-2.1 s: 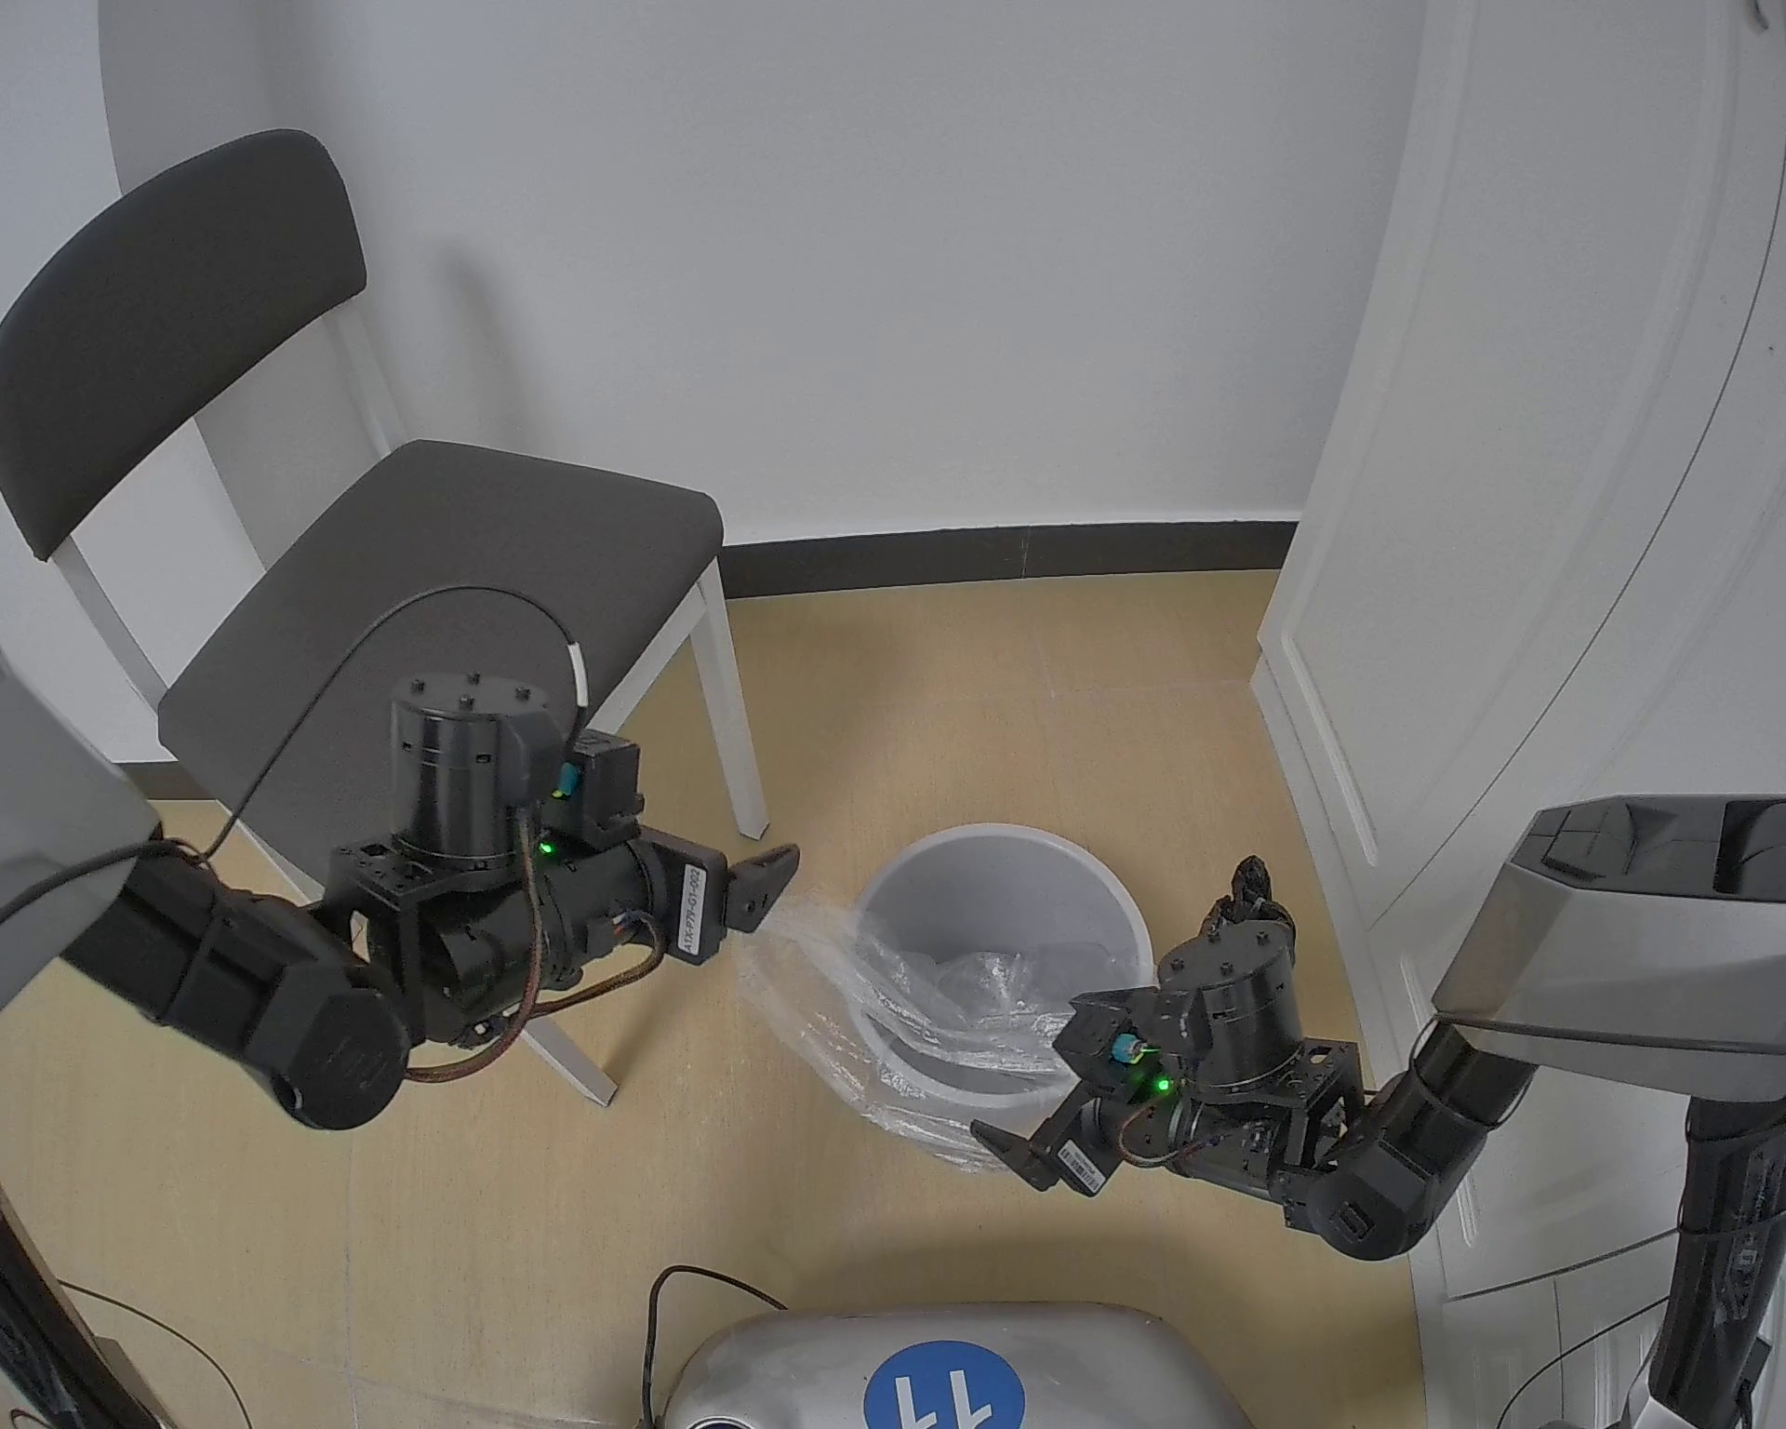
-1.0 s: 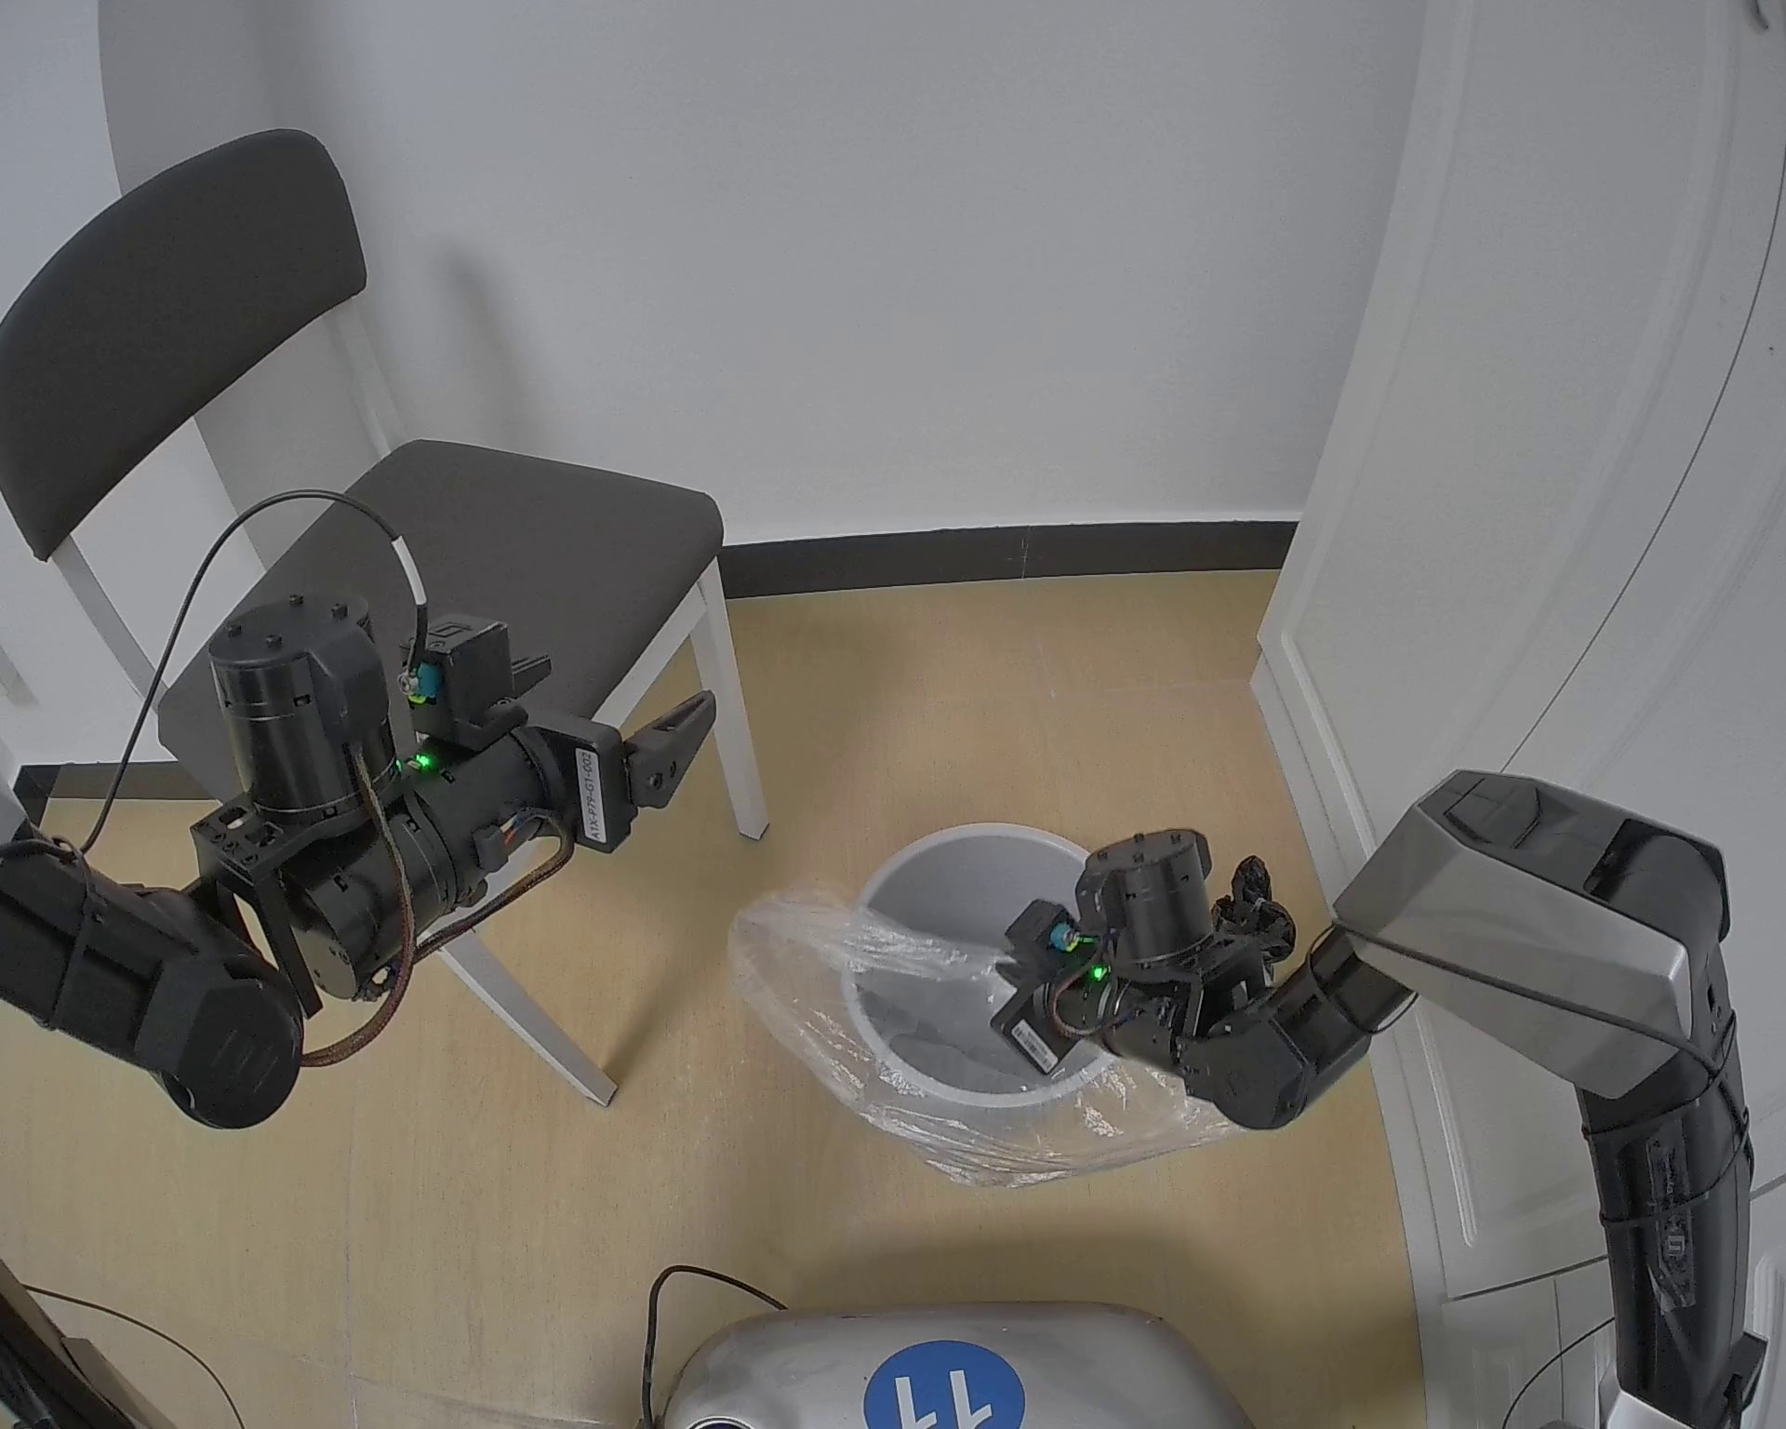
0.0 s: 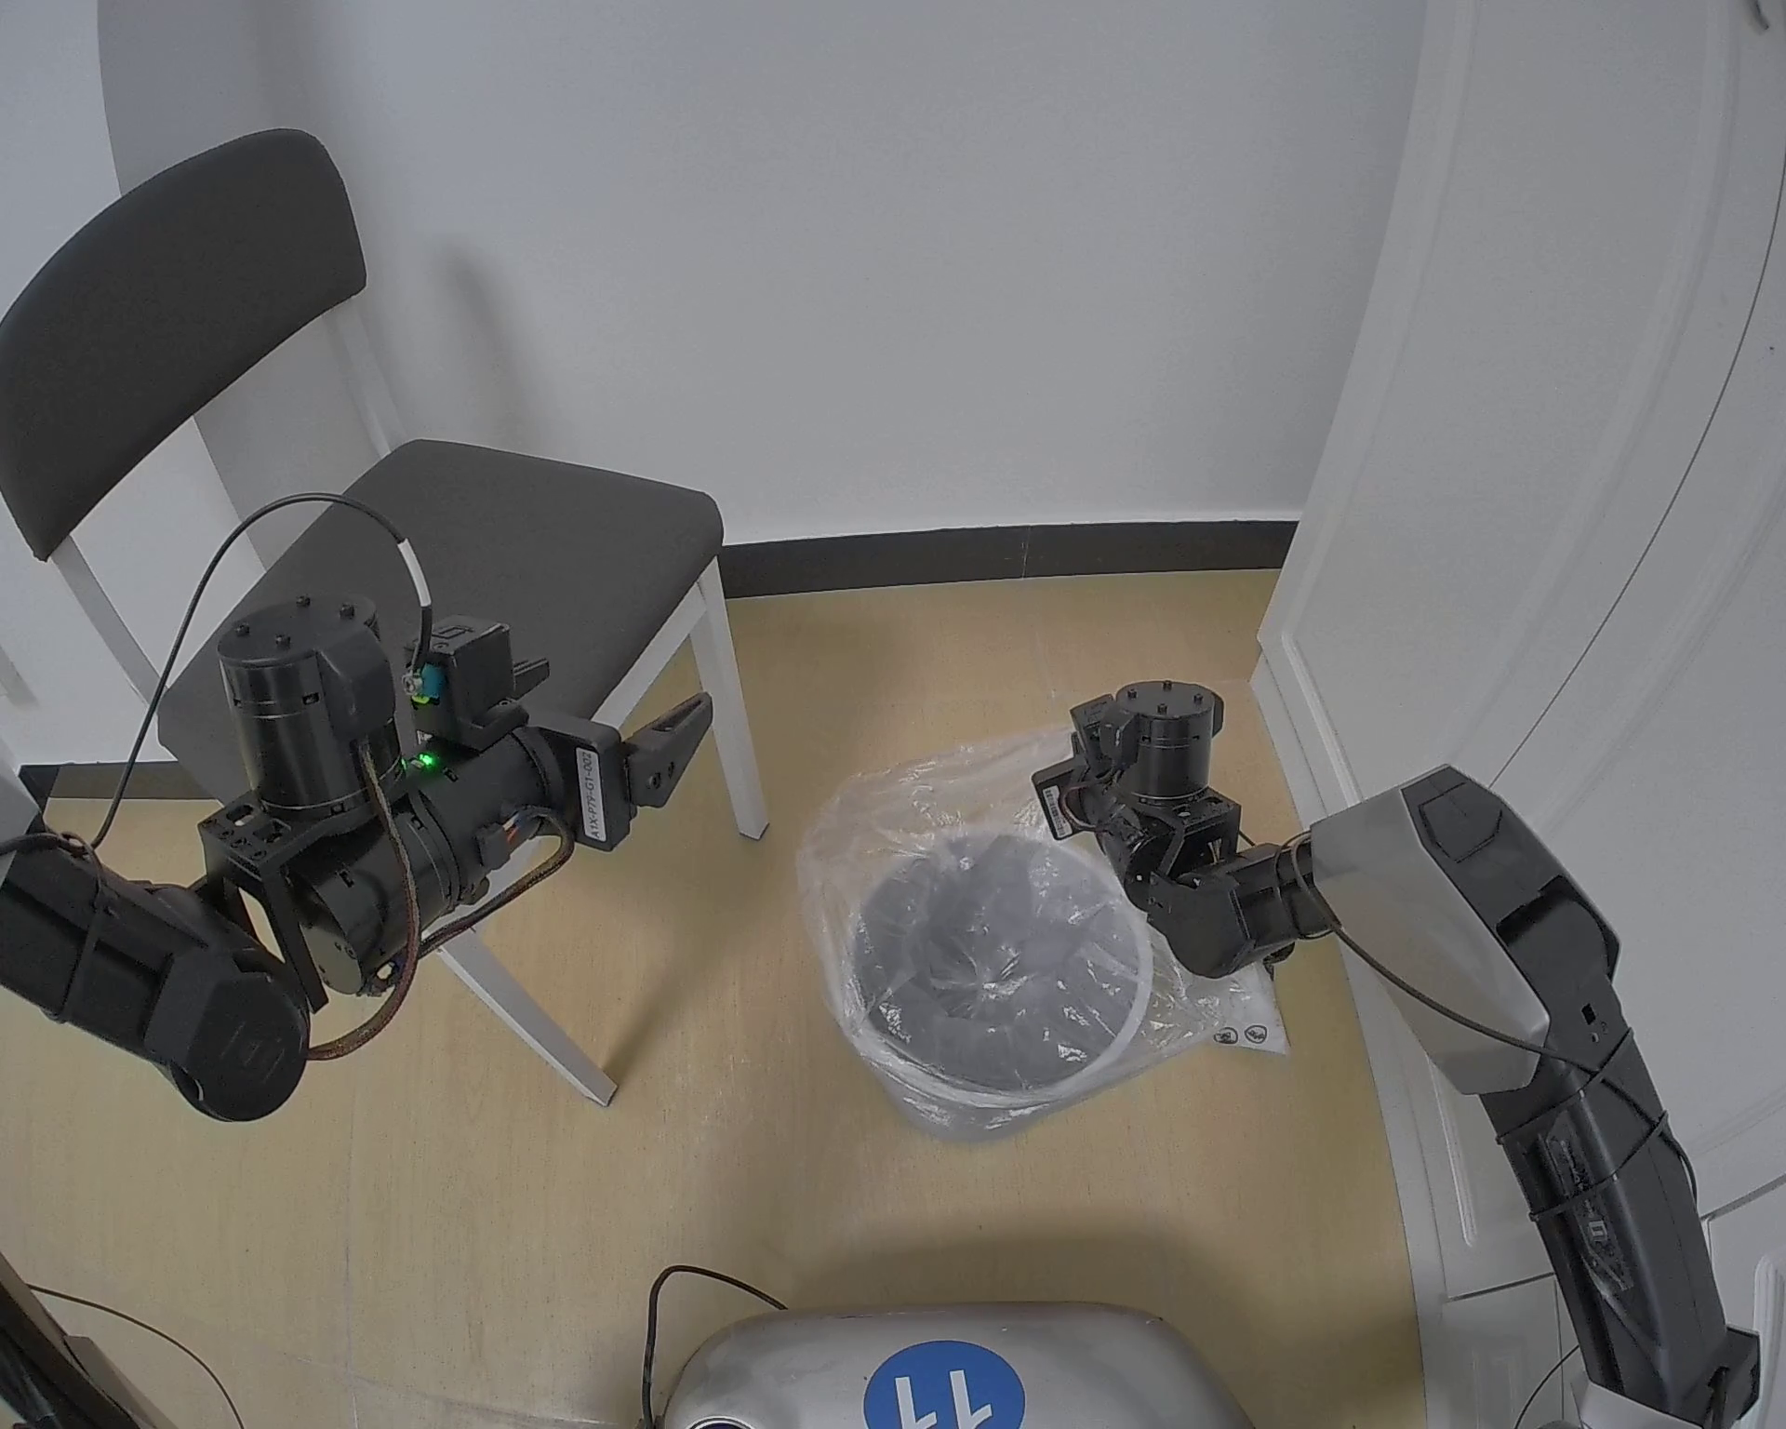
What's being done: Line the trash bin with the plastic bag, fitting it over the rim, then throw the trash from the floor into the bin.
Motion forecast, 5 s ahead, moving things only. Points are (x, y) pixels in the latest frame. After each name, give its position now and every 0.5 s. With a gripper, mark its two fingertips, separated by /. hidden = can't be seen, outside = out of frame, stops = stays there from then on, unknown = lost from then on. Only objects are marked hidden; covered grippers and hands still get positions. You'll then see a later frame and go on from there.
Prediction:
clear plastic bag: (1005, 935) (988, 952) (994, 954) (1001, 955) (1007, 957) (1007, 960) (1007, 974) (1006, 985) (1005, 996) stops
robot's left gripper: (545, 674)/(700, 709) (549, 673)/(704, 707) (640, 747)/(787, 789) (731, 856)/(859, 870) (745, 850)/(863, 839) (733, 846)/(844, 824) (730, 886)/(839, 868) (719, 906)/(828, 891) (705, 898)/(815, 882) stops
robot's right gripper: (1080, 738)/(1092, 733) (1042, 798)/(1149, 750) (1105, 852)/(1223, 810) (1126, 871)/(1242, 868) (1116, 879)/(1224, 886) (1131, 864)/(1234, 879) (1147, 870)/(1247, 886) (1138, 895)/(1236, 913) (1145, 874)/(1247, 892) (1172, 945)/(1275, 943) (1162, 1027)/(1264, 1009)

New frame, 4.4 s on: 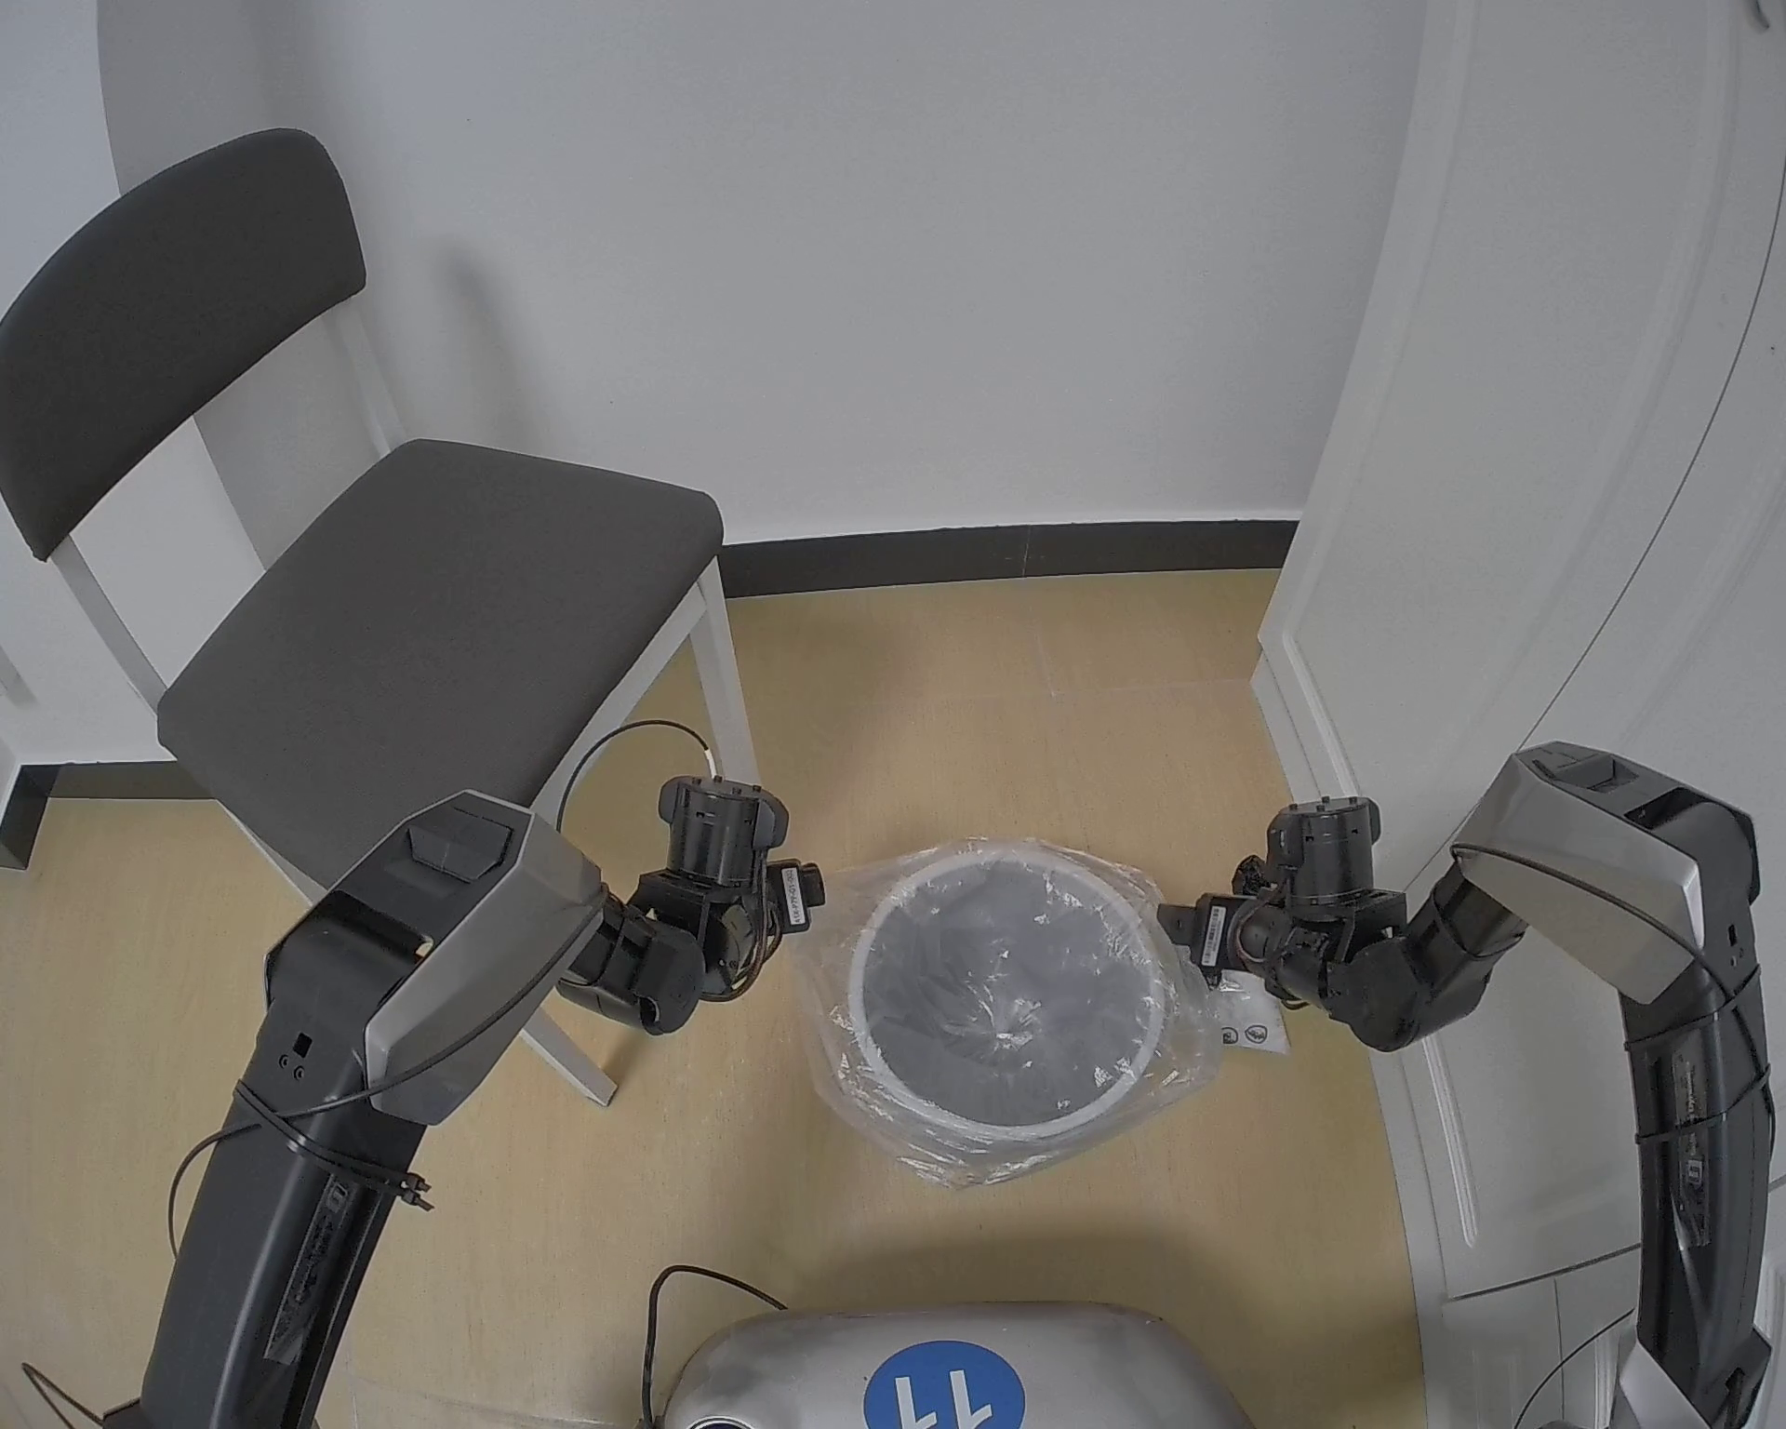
robot's left gripper: (694, 891)/(805, 876) (694, 891)/(805, 876) (695, 890)/(806, 875) (698, 894)/(809, 880) (696, 921)/(808, 914) (688, 912)/(800, 905) (675, 905)/(789, 899) stops
robot's right gripper: (1167, 912)/(1270, 920) (1166, 1024)/(1267, 1006) (1165, 969)/(1267, 968) (1138, 906)/(1234, 932) (1120, 907)/(1214, 939) (1101, 865)/(1191, 905) (1138, 855)/(1229, 895) (1159, 942)/(1257, 961) (1152, 1002)/(1254, 1003) (1133, 949)/(1231, 972) (1119, 899)/(1212, 936)

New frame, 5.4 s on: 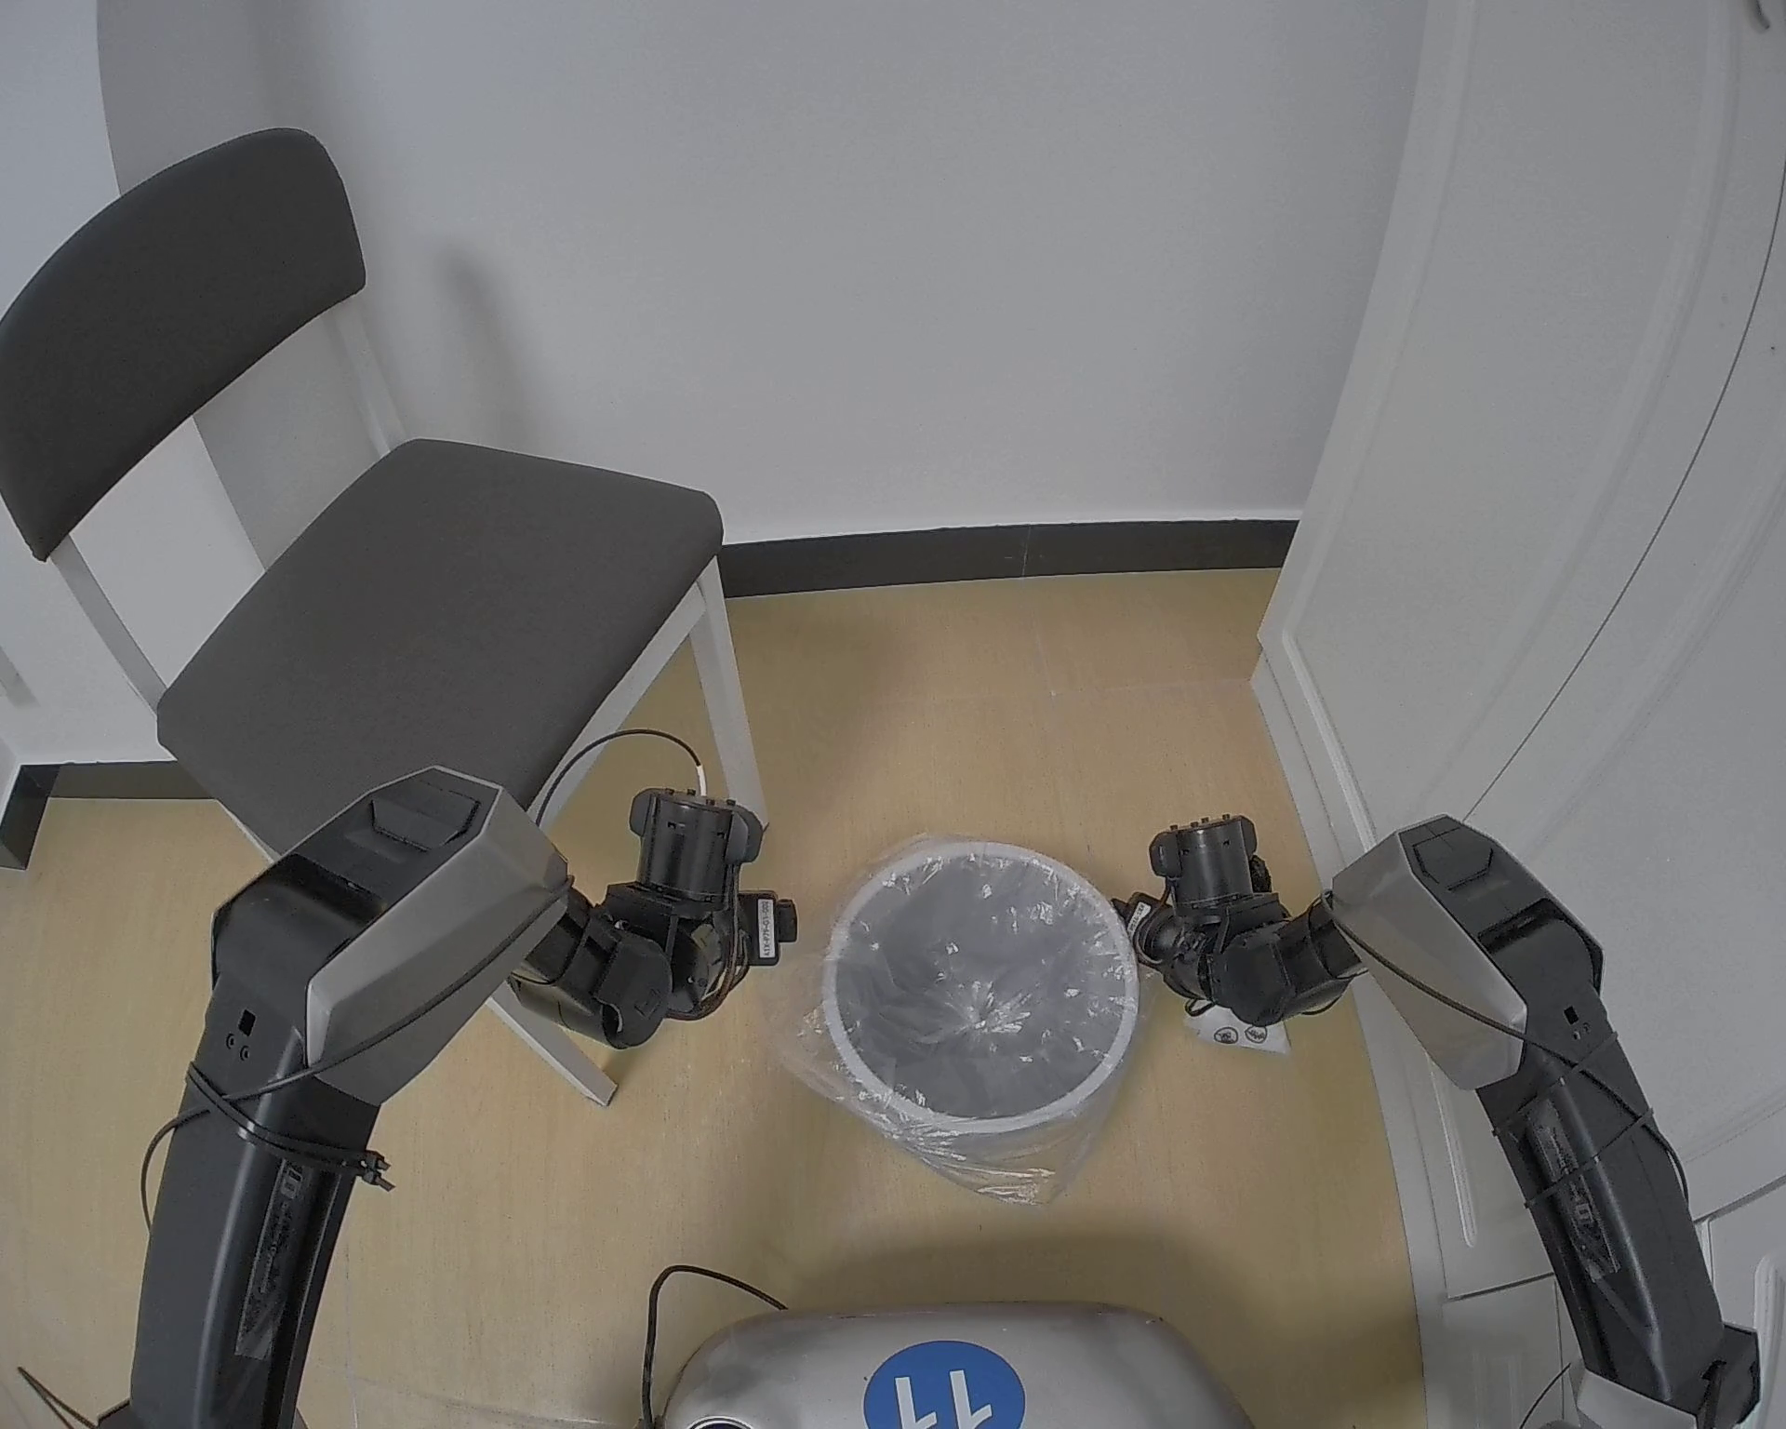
robot's left gripper: (662, 912)/(778, 912) (671, 976)/(784, 1000) (710, 935)/(821, 959) (700, 955)/(804, 978) (688, 951)/(794, 968) (666, 945)/(779, 963) (707, 905)/(830, 927) (766, 889)/(894, 914) (824, 913)/(949, 958) (867, 920)/(974, 987) (861, 956)/(963, 1026)
robot's right gripper: (1109, 915)/(1199, 954) (1105, 916)/(1195, 956) (1103, 914)/(1193, 954) (1106, 909)/(1196, 949) (1122, 917)/(1213, 956) (1187, 905)/(1285, 933) (1153, 1027)/(1256, 1026) (1136, 993)/(1239, 999) (1136, 952)/(1235, 970) (1147, 945)/(1245, 966) (1176, 921)/(1272, 945)

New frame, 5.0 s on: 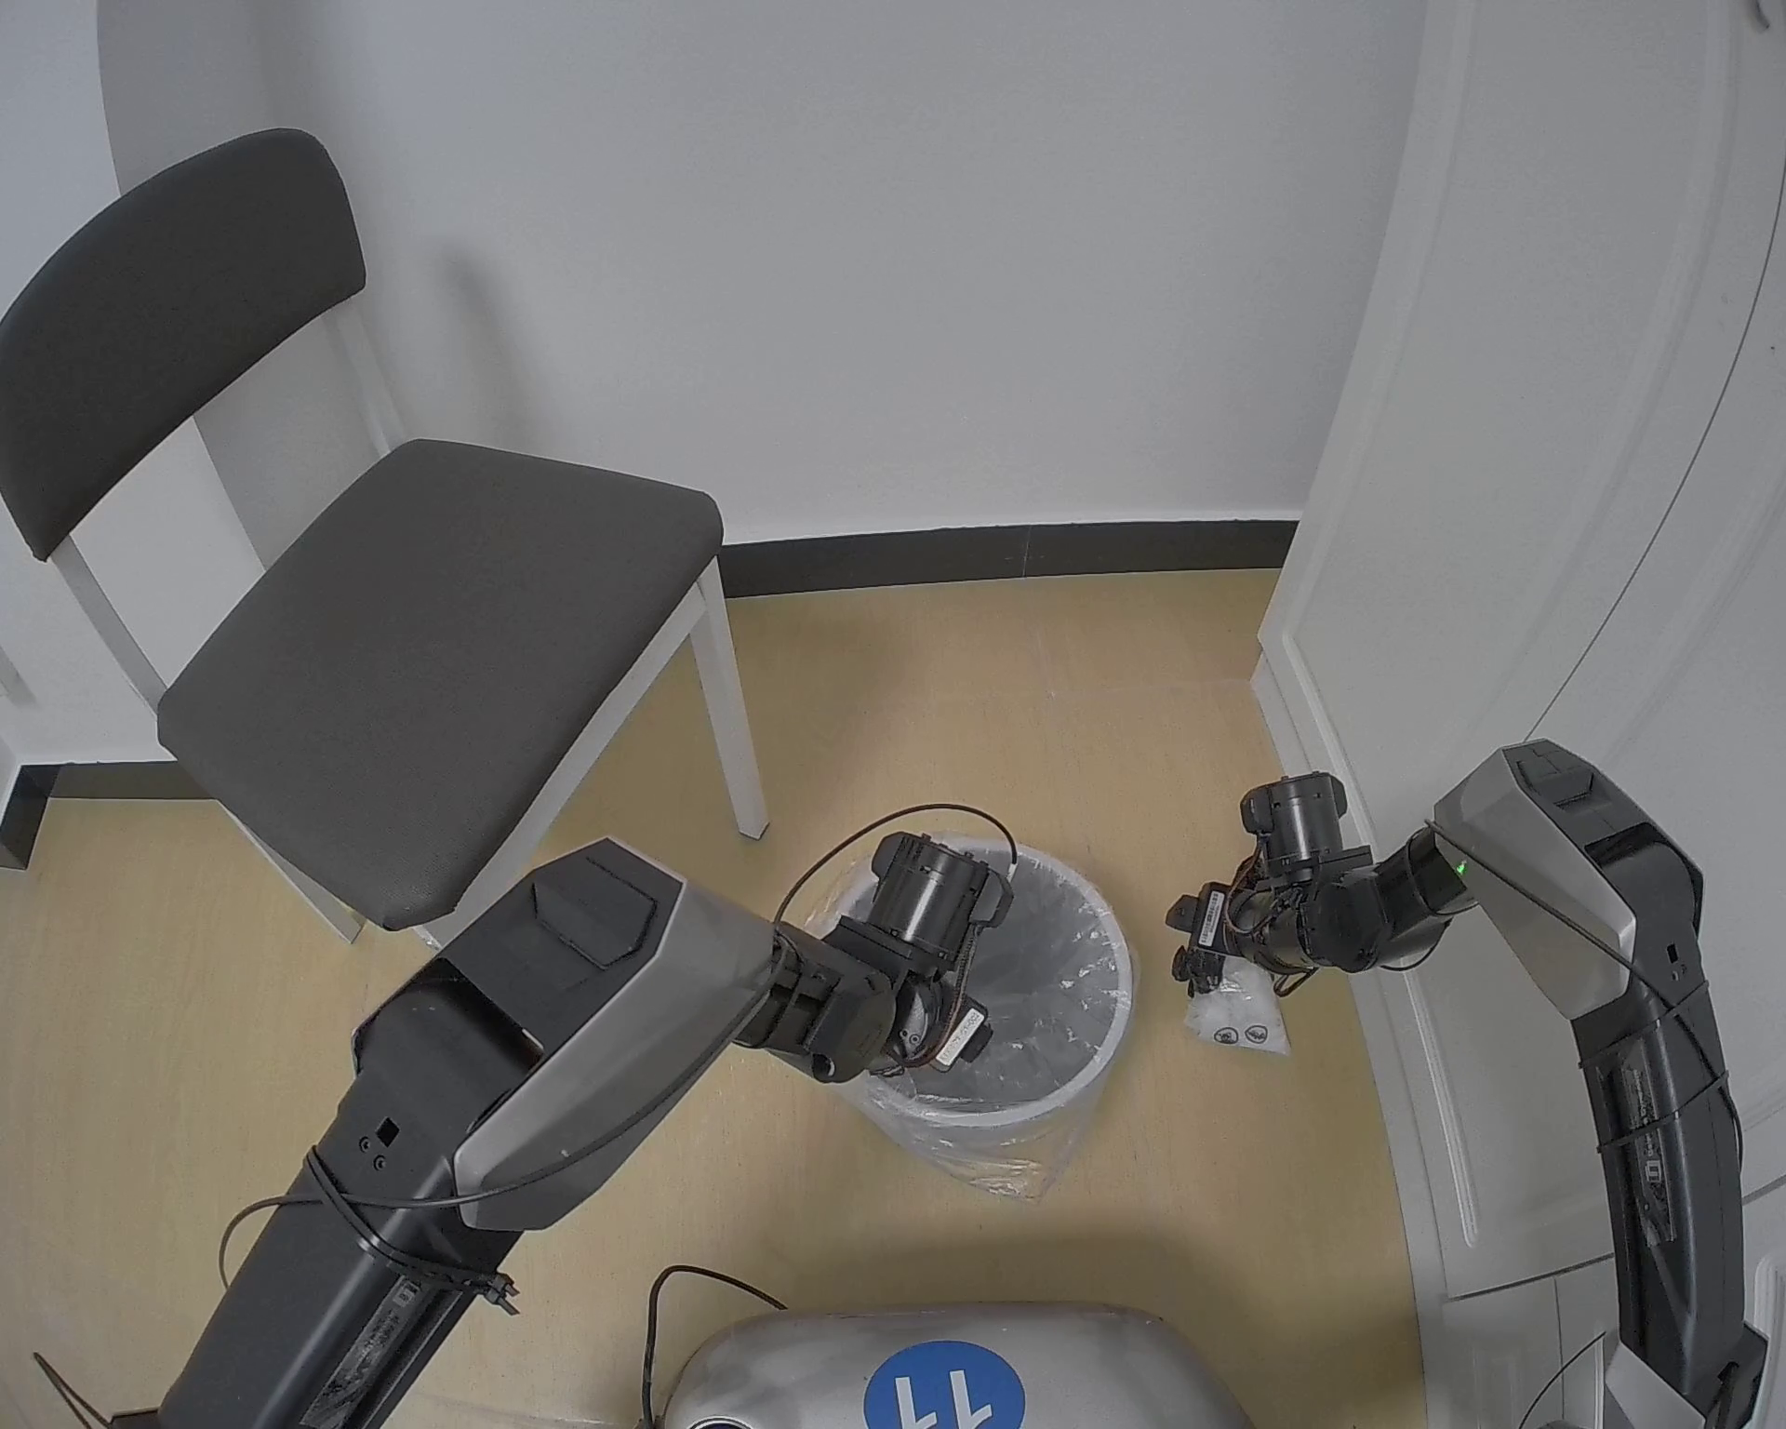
robot's left gripper: (861, 956)/(963, 1026) (876, 1028)/(977, 1107) (899, 990)/(1005, 1070) (917, 941)/(1019, 1014) (926, 978)/(1024, 1048) (990, 973)/(1093, 1037) (972, 952)/(1080, 1011) (895, 906)/(1018, 953) (775, 914)/(911, 946) (731, 925)/(872, 946) (724, 908)/(872, 934)
robot's right gripper: (1176, 921)/(1272, 945) (1177, 924)/(1274, 947) (1178, 920)/(1275, 943) (1181, 916)/(1277, 940) (1190, 903)/(1286, 928) (1190, 899)/(1285, 924) (1177, 948)/(1275, 963) (1124, 967)/(1223, 977) (1110, 933)/(1207, 955) (1148, 920)/(1245, 943) (1204, 819)/(1313, 824)

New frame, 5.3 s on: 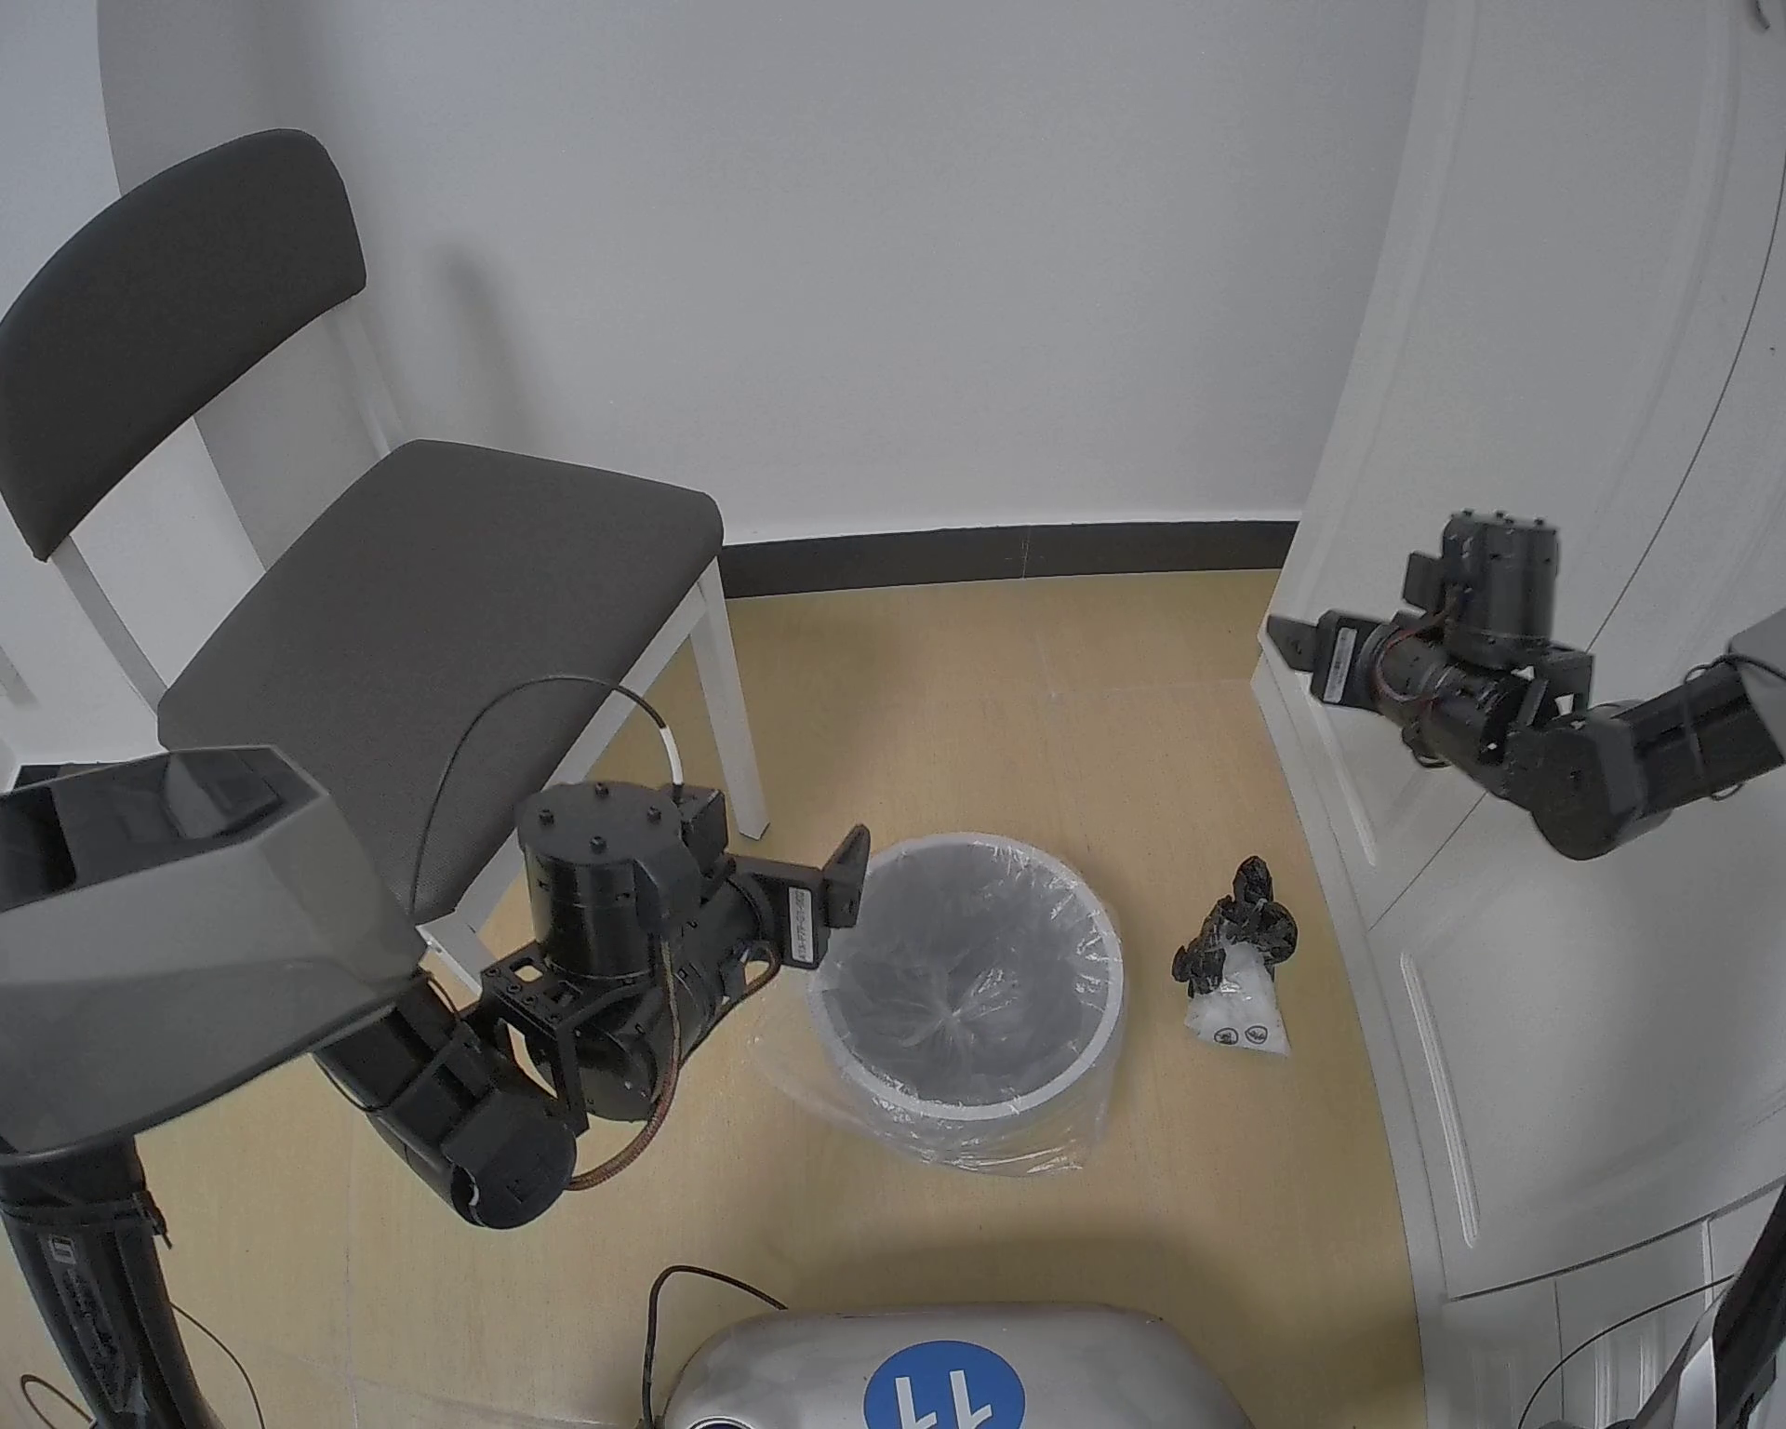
robot's left gripper: (700, 816)/(856, 839) (693, 754)/(863, 781) (699, 765)/(867, 803) (689, 777)/(853, 817) (677, 779)/(838, 818) (686, 799)/(844, 840) (632, 766)/(786, 798) (614, 748)/(768, 776) stops
robot's right gripper: (1280, 624)/(1399, 645) (1393, 675)/(1511, 713) (1302, 766)/(1413, 798) (1283, 816)/(1392, 842) (1295, 840)/(1403, 865) (1273, 825)/(1374, 848) (1257, 812)/(1348, 838) (1226, 871)/(1312, 899) (1204, 881)/(1288, 908) (1200, 898)/(1284, 924) (1245, 914)/(1250, 915)

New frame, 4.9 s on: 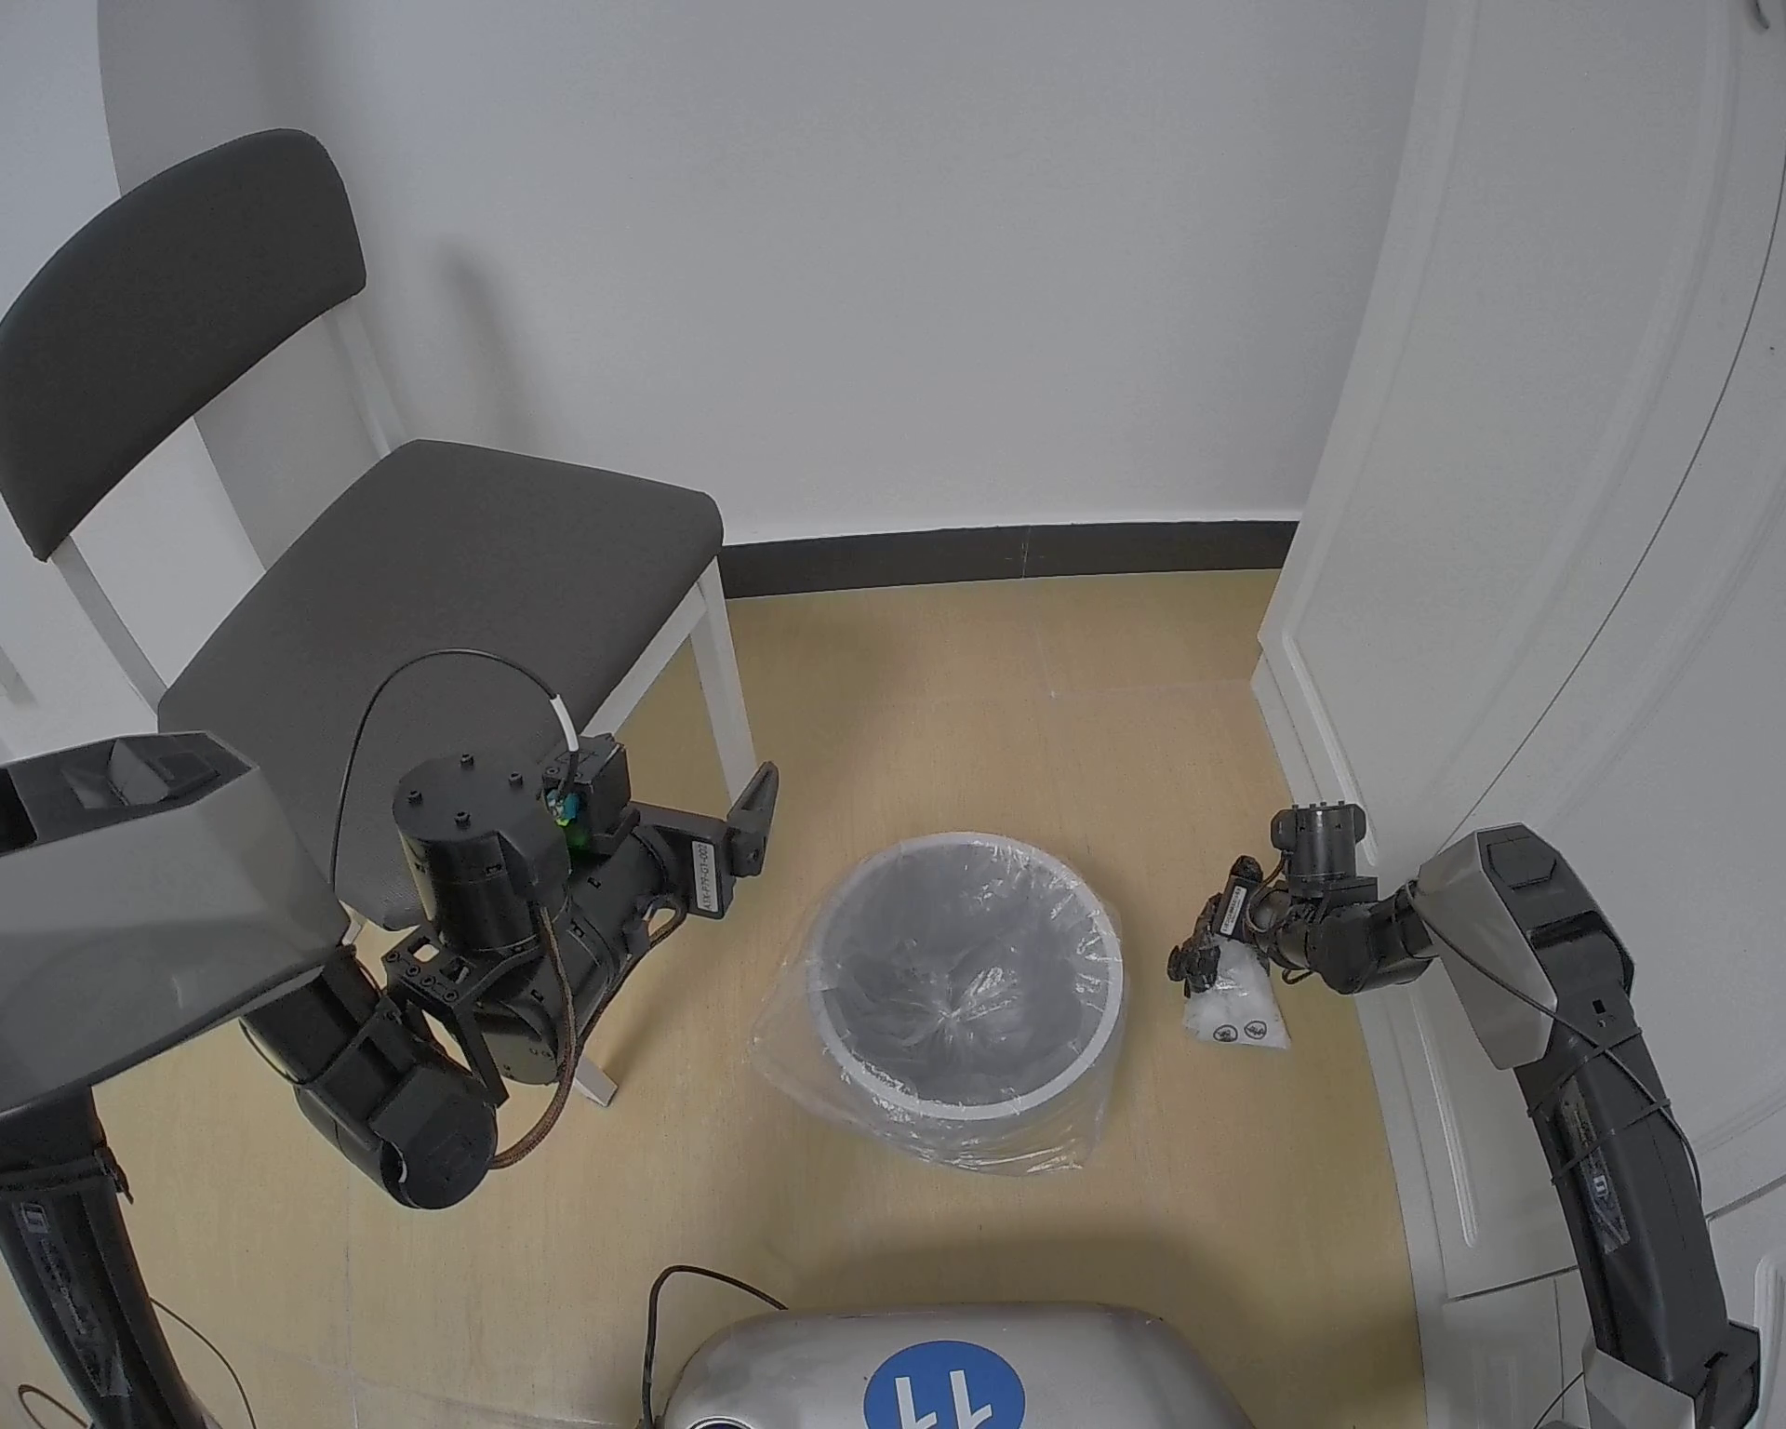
crumpled black and white trash: (1231, 960) (1249, 887) (1242, 808) (1118, 814) (1005, 882) (968, 910) (953, 931) (954, 951) (956, 970) (954, 994) (949, 1016)
robot's left gripper: (610, 751)/(765, 778) (566, 757)/(724, 785) (444, 757)/(608, 776) (357, 773)/(519, 781) (318, 791)/(477, 797) (321, 776)/(481, 781) (331, 779)/(493, 787) (344, 786)/(510, 795) stops
robot's right gripper: (1241, 911)/(1251, 914) (1271, 869)/(1277, 870) (1283, 738)/(1289, 739) (1119, 728)/(1126, 729) (1029, 826)/(1036, 826) (991, 864)/(998, 863) (977, 890)/(983, 890) (979, 914)/(985, 915) (980, 936)/(986, 936) (961, 952)/(999, 951) (936, 921)/(1040, 921)

